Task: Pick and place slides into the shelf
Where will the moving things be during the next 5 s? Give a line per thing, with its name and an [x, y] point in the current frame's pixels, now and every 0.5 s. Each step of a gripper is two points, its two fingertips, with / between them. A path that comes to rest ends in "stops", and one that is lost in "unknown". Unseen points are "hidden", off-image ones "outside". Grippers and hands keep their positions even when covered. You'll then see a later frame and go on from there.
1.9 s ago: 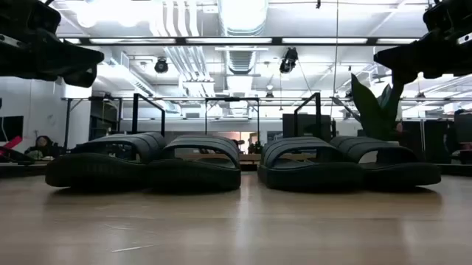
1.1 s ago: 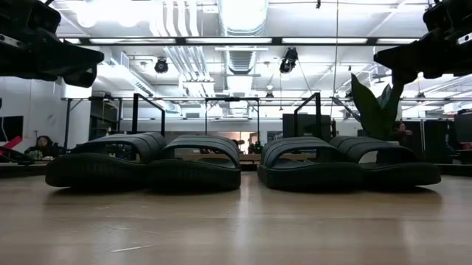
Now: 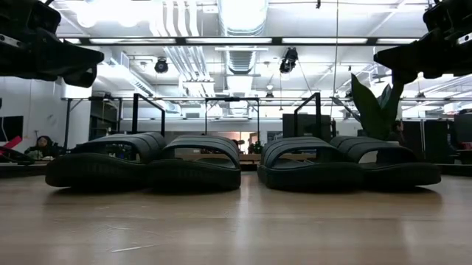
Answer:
robot's left gripper: [98, 62]/[98, 62] [98, 62]/[98, 62] [98, 62]/[98, 62] [98, 62]/[98, 62] [98, 62]/[98, 62] [98, 62]/[98, 62] [101, 63]/[101, 63] outside [164, 7]/[164, 7] outside outside
robot's right gripper: [376, 58]/[374, 59] [376, 58]/[374, 59] [376, 58]/[374, 59] [376, 58]/[374, 59] [376, 58]/[374, 59] [376, 58]/[374, 59] [376, 58]/[374, 59] [372, 19]/[372, 20] [364, 5]/[363, 7] outside outside

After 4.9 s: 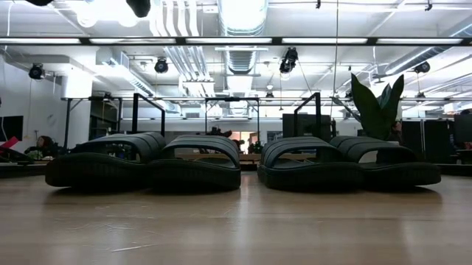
robot's right gripper: outside outside outside outside outside outside outside/[366, 17] [386, 51]/[370, 62] [373, 91]/[360, 101] [350, 105]/[341, 115] [366, 139]/[355, 146]

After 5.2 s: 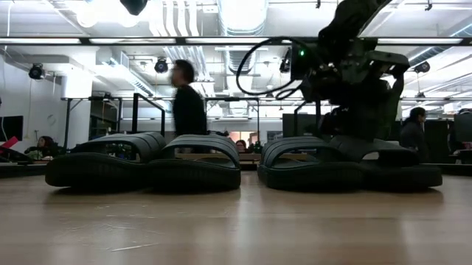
black slide sandal: [386, 164] [395, 164] [399, 164] [401, 164] [381, 126] [318, 48] [267, 8] [258, 14] [256, 4] [254, 0] [253, 0]
robot's right gripper: [373, 145]/[362, 154] [383, 132]/[376, 143] [388, 136]/[382, 145] [398, 144]/[395, 149] [393, 119]/[393, 119] [310, 5]/[310, 5] [267, 2]/[267, 2] [254, 6]/[254, 6] outside outside outside

